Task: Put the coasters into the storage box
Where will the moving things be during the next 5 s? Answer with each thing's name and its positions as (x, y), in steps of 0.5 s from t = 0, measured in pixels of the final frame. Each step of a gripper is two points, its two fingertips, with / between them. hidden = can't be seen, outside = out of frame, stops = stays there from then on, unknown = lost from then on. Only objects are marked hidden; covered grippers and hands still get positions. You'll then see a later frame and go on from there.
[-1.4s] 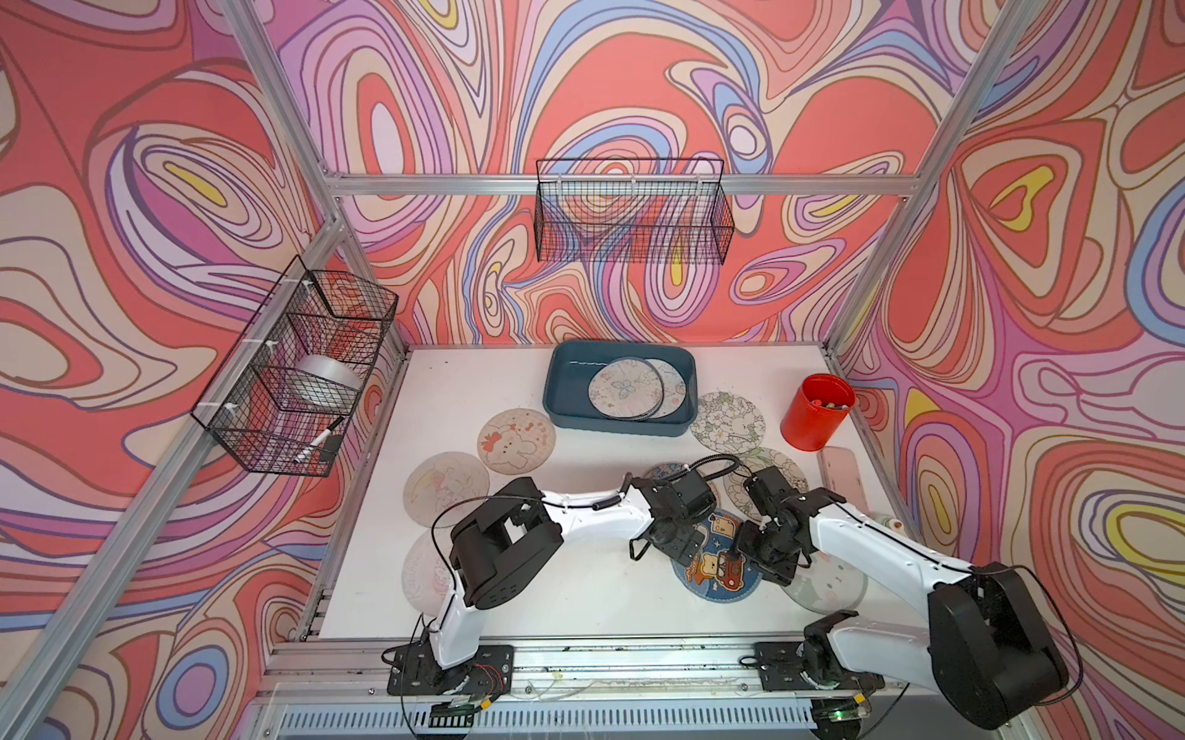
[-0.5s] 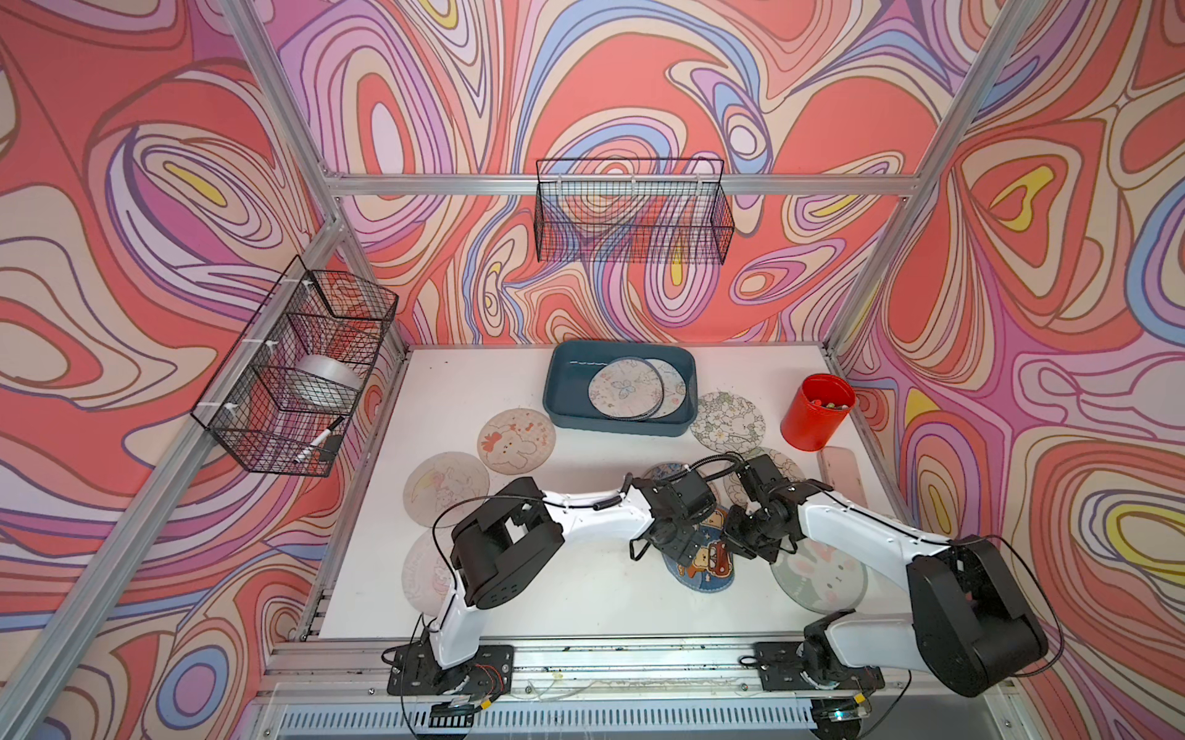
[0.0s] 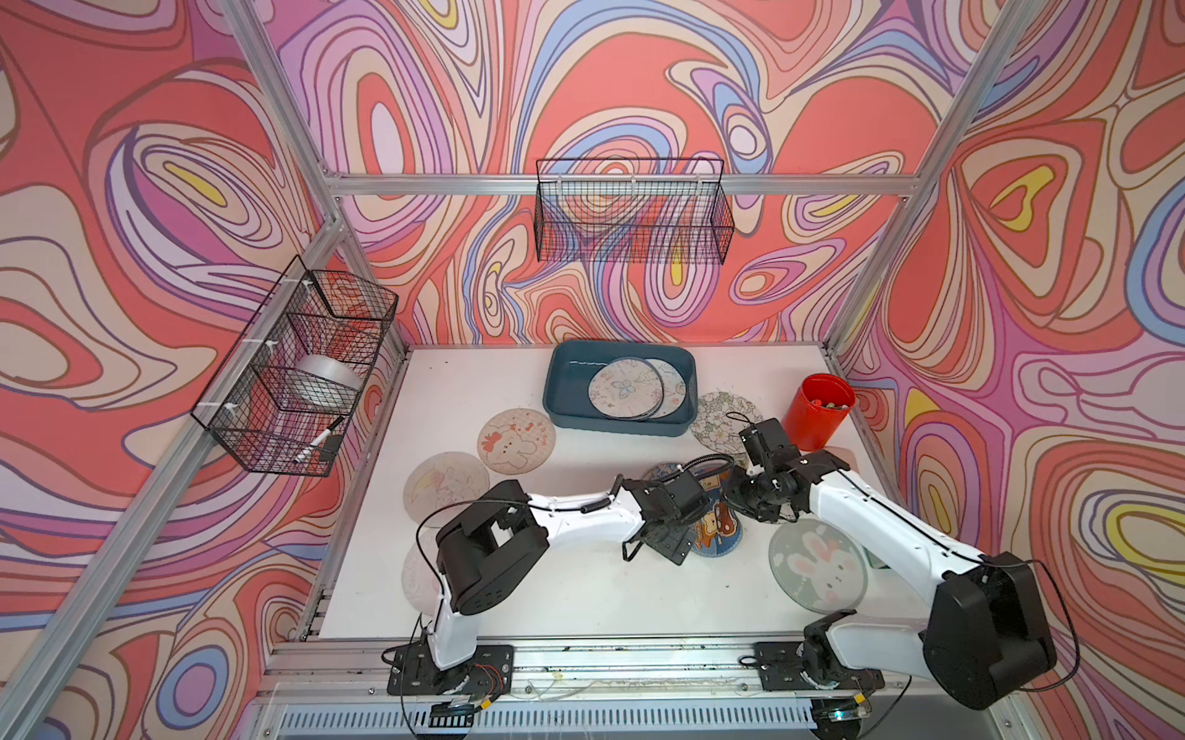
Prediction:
blue cartoon coaster: (711, 522) (684, 474) (657, 426) (630, 377) stops
robot's left gripper: (640, 518)/(680, 544) (606, 488)/(651, 506) (598, 485)/(644, 496) (592, 476)/(637, 484) (583, 471)/(628, 475) (584, 472)/(628, 474) (592, 477)/(636, 478) (606, 481)/(649, 482) (617, 489)/(660, 489) (622, 498)/(665, 499) (627, 504)/(670, 505)
robot's right gripper: (728, 502)/(729, 502) (711, 436)/(712, 436) (669, 366)/(671, 366) (640, 362)/(641, 362) (647, 385)/(649, 385) (642, 387)/(665, 391) (651, 371)/(677, 374) (668, 404)/(696, 407) (687, 460)/(714, 464) (690, 491)/(717, 497) (695, 498)/(722, 505)

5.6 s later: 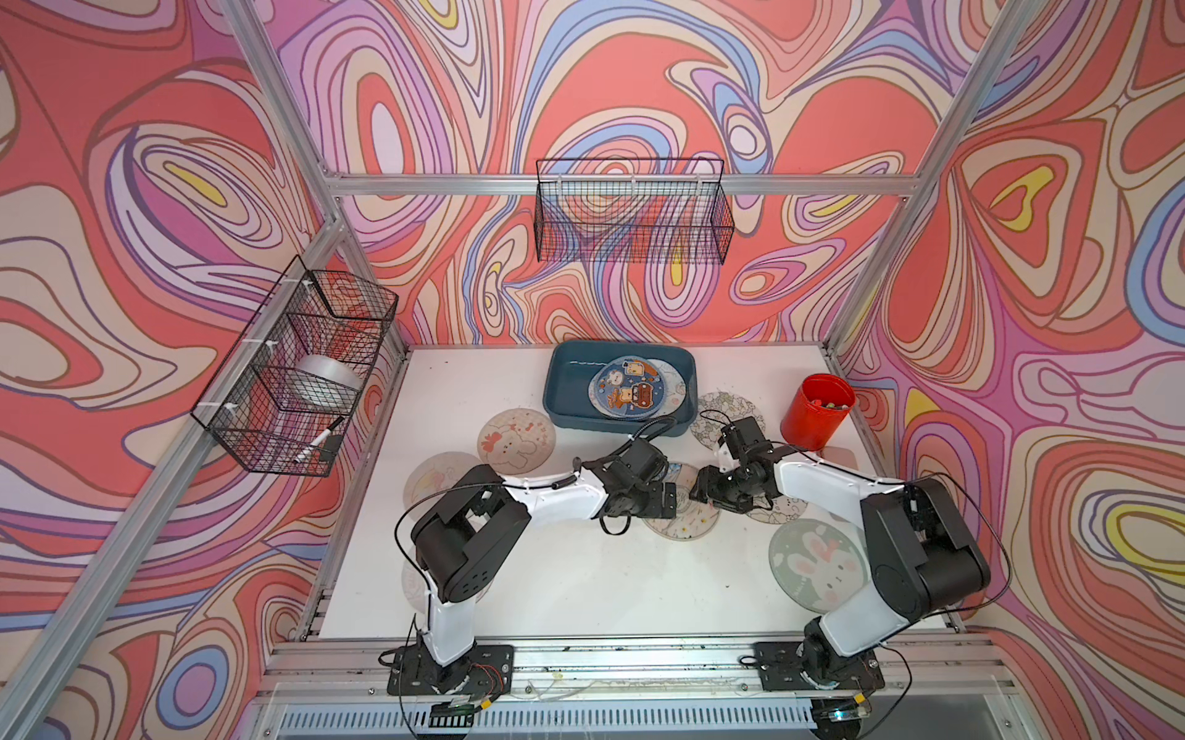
beige coaster with multicolored doodles: (678, 499) (678, 499) (678, 499) (676, 499) (674, 498) (665, 445) (647, 401) (629, 377) (628, 388) stops
robot's left gripper: (634, 504)/(675, 505) (638, 503)/(679, 504) (638, 503)/(679, 504) (638, 503)/(679, 504) (632, 503)/(673, 504) (593, 488)/(636, 487) (566, 487)/(610, 482) (547, 485)/(592, 477) (539, 489)/(583, 480) (534, 491)/(579, 481) (527, 491)/(572, 481)
robot's right gripper: (691, 497)/(713, 504) (685, 491)/(701, 497) (707, 499)/(729, 506) (691, 491)/(707, 497) (693, 493)/(694, 494) (671, 431)/(672, 431) (646, 379)/(647, 379) (630, 362)/(631, 362) (648, 387)/(649, 387) (643, 391)/(666, 394) (646, 368)/(675, 373)

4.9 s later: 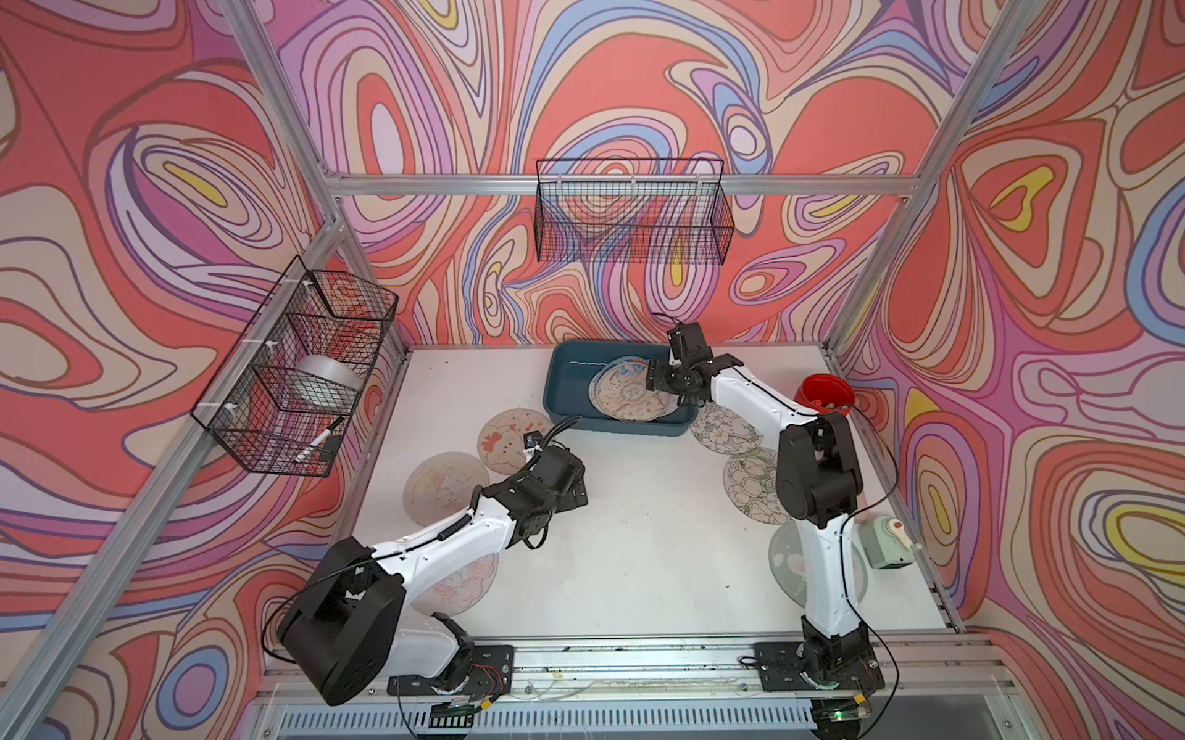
peach coaster with red markings: (515, 440) (515, 440) (515, 440) (515, 440) (514, 441) (509, 442) (527, 455) (549, 464) (560, 463) (567, 459) (583, 392)
robot's left gripper: (531, 491)/(576, 481) (513, 481)/(557, 470) (514, 458)/(555, 451) (515, 460)/(551, 455) (519, 459)/(546, 455) (528, 457)/(529, 457) (536, 476)/(537, 475) (565, 482)/(566, 481) (573, 477)/(574, 476) (561, 481)/(583, 472) (539, 484)/(576, 471)
robot's right gripper: (648, 377)/(677, 381) (641, 393)/(668, 397) (648, 396)/(675, 401) (649, 397)/(676, 402) (649, 399)/(677, 405) (650, 400)/(677, 406) (608, 414)/(636, 414) (571, 433)/(597, 434) (566, 444)/(576, 444) (576, 439)/(576, 439) (599, 384)/(600, 384)

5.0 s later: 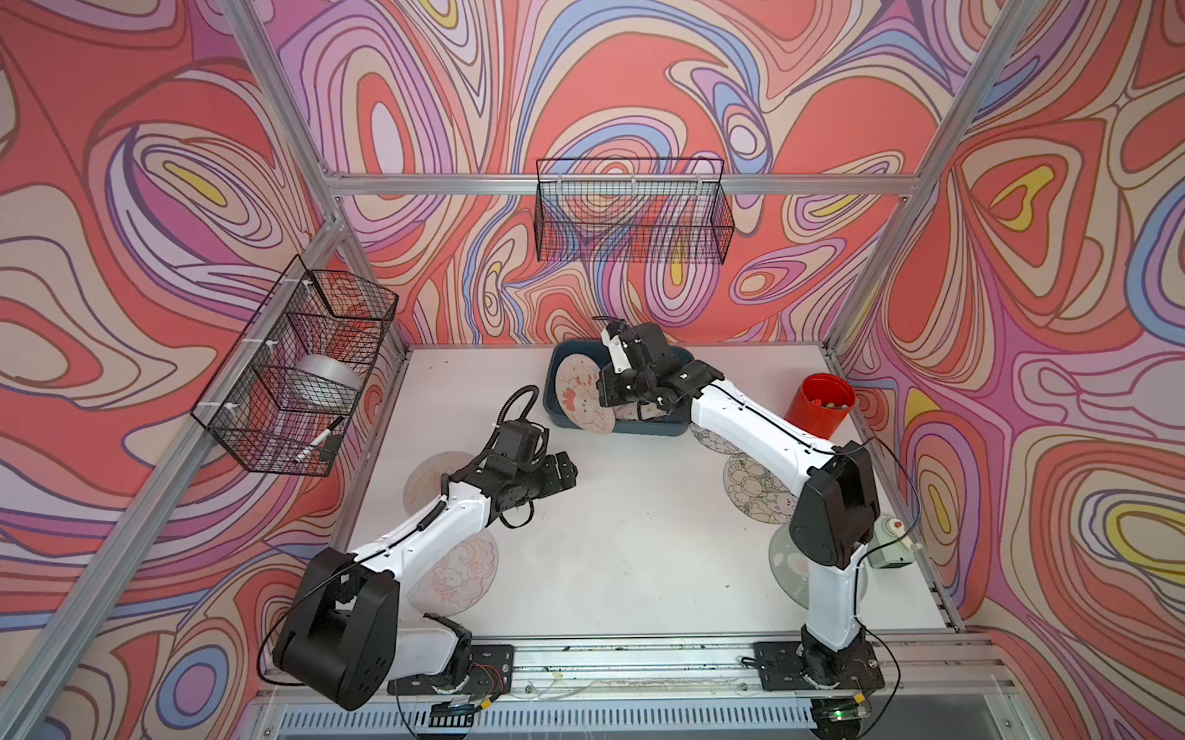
peach coaster with red markings: (583, 392) (617, 348) (608, 378) (626, 388) stops
robot's left gripper: (539, 484)/(576, 471) (523, 487)/(565, 473) (518, 488)/(561, 474) (513, 491)/(556, 477) (500, 487)/(545, 473) (475, 485)/(520, 470) (463, 491)/(502, 474) (456, 500)/(491, 483) (466, 495)/(489, 483) (473, 491)/(479, 488) (479, 490)/(481, 490)
robot's right gripper: (599, 384)/(600, 384) (610, 345)/(611, 345) (615, 367)/(616, 366) (646, 388)/(647, 388) (644, 396)/(667, 397) (650, 371)/(676, 373) (648, 398)/(673, 400) stops

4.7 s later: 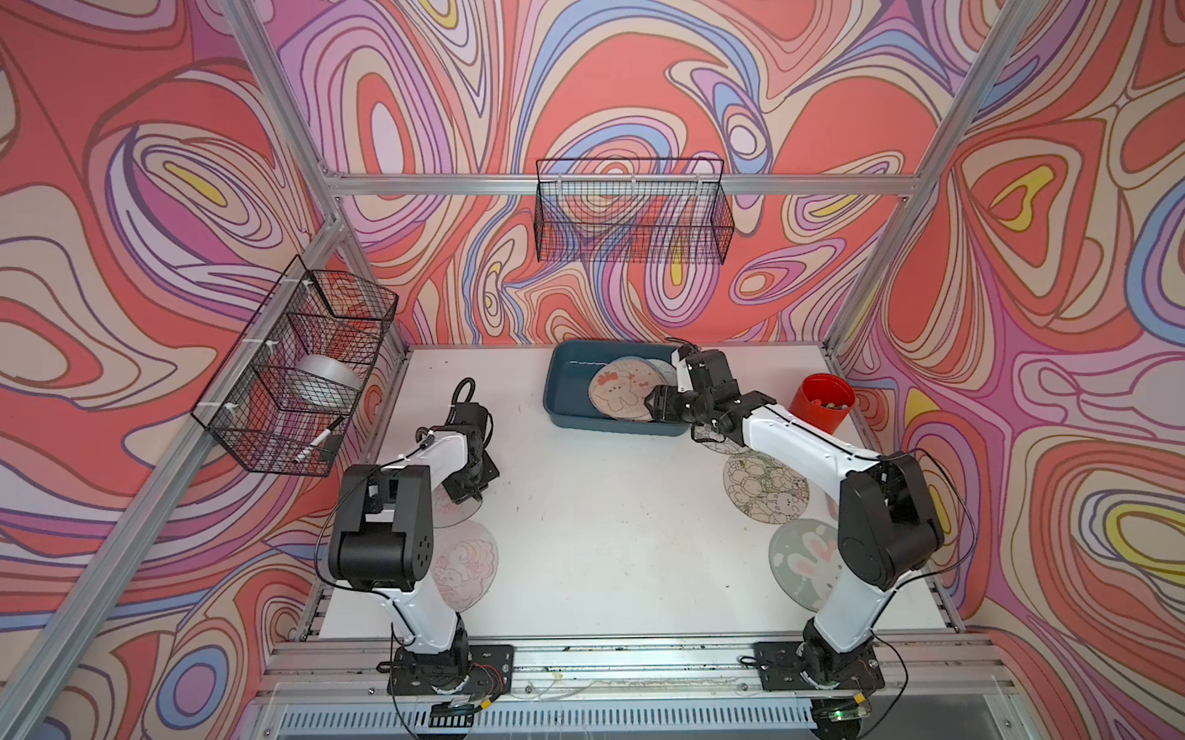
pale beige-pink coaster: (442, 490) (487, 480) (531, 470) (545, 466) (555, 461) (558, 454) (560, 421) (582, 369) (598, 362) (607, 379) (618, 385)
robot's left gripper: (474, 491)/(475, 490) (501, 481)/(503, 480) (552, 474)/(553, 473) (565, 469)/(566, 468) (567, 469)/(569, 468) (558, 471)/(577, 464) (534, 470)/(575, 456) (514, 477)/(557, 463) (499, 491)/(544, 476) (490, 507)/(536, 493) (480, 524)/(527, 510)
robot's right gripper: (646, 401)/(670, 403) (627, 401)/(652, 401) (581, 416)/(606, 412) (563, 432)/(585, 430) (561, 441)/(569, 440) (564, 438)/(564, 438) (567, 407)/(568, 407) (584, 363)/(585, 363) (594, 361)/(595, 360) (632, 371)/(633, 371) (641, 388)/(649, 388)

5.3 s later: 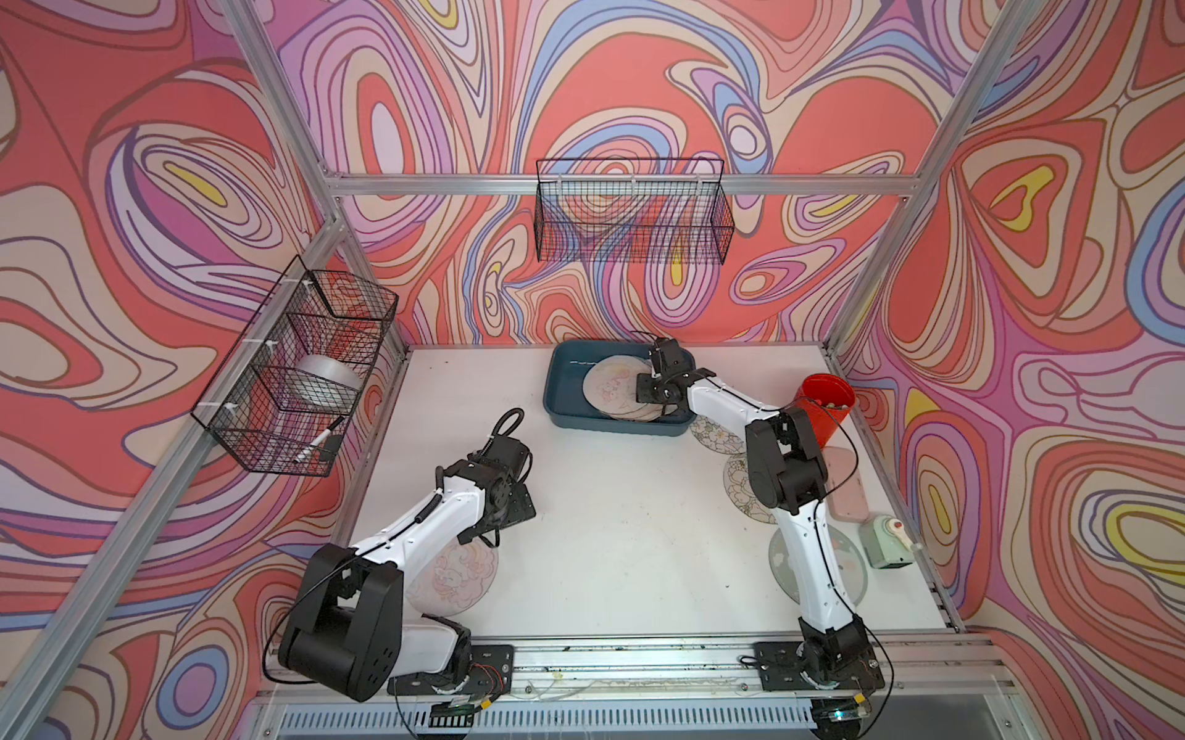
pink patterned coaster: (450, 566) (450, 566) (450, 566) (449, 566) (450, 567) (481, 549) (537, 501) (556, 485) (556, 485) (565, 459) (574, 410)
robot's left gripper: (472, 529)/(518, 512) (467, 543)/(512, 525) (468, 556)/(502, 541) (483, 552)/(494, 546) (486, 550)/(487, 550) (513, 524)/(514, 523) (561, 485)/(561, 485) (576, 472)/(577, 472) (577, 472)/(577, 472) (555, 473)/(592, 462) (549, 474)/(590, 463)
robot's right gripper: (639, 388)/(661, 389) (641, 382)/(665, 384) (638, 406)/(662, 408) (636, 407)/(661, 409) (635, 408)/(660, 410) (618, 416)/(643, 416) (567, 432)/(590, 428) (552, 450)/(571, 447) (562, 451)/(563, 451) (563, 430)/(564, 430) (579, 381)/(580, 381)

